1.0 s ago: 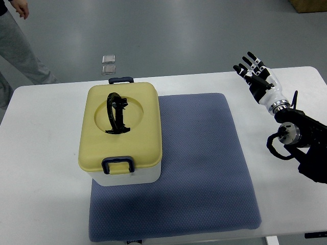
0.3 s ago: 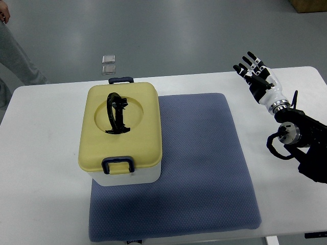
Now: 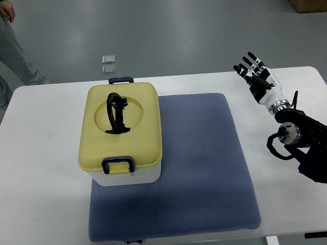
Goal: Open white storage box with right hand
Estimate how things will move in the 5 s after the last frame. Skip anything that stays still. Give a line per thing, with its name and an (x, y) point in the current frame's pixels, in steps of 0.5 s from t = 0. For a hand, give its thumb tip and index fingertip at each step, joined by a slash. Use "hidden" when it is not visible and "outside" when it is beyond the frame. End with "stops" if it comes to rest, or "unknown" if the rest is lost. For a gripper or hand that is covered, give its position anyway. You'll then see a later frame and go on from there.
right white and black robot hand: (238, 72)/(235, 67) (237, 71)/(234, 66) (233, 64)/(228, 60) (197, 54)/(192, 34) (161, 44)/(156, 9) (143, 94)/(95, 65) (136, 116)/(86, 104) (128, 115)/(90, 109) (125, 118)/(98, 115) (126, 114)/(107, 118) (118, 110)/(103, 115)
human hand on the left: (8, 19)/(11, 22) (16, 19)/(19, 22) (17, 21)/(20, 24) stops

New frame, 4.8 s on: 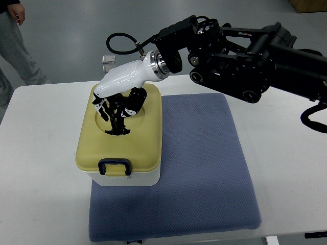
yellow lid with black handle: (120, 126) (112, 124) (143, 108) (174, 92) (195, 95) (208, 105) (210, 116) (209, 124) (207, 130) (205, 134) (204, 137)
right white and black robot hand: (123, 114)/(107, 120) (113, 104)/(98, 109) (149, 88)/(135, 91) (185, 72)/(172, 73) (210, 77)/(196, 76) (222, 89)/(208, 88) (221, 102)/(209, 102) (212, 111)/(200, 112) (207, 115)/(192, 109) (209, 115)/(186, 94) (212, 93)/(196, 68)
human hand on the left: (17, 22)/(20, 26) (18, 22)/(21, 26) (27, 20)/(30, 24) (36, 18)/(39, 21) (37, 18)/(40, 21) (36, 17)/(39, 21) (38, 17)/(40, 20) (37, 18)/(40, 21) (38, 19)/(40, 22) (39, 19)/(42, 22) (41, 18)/(44, 21)

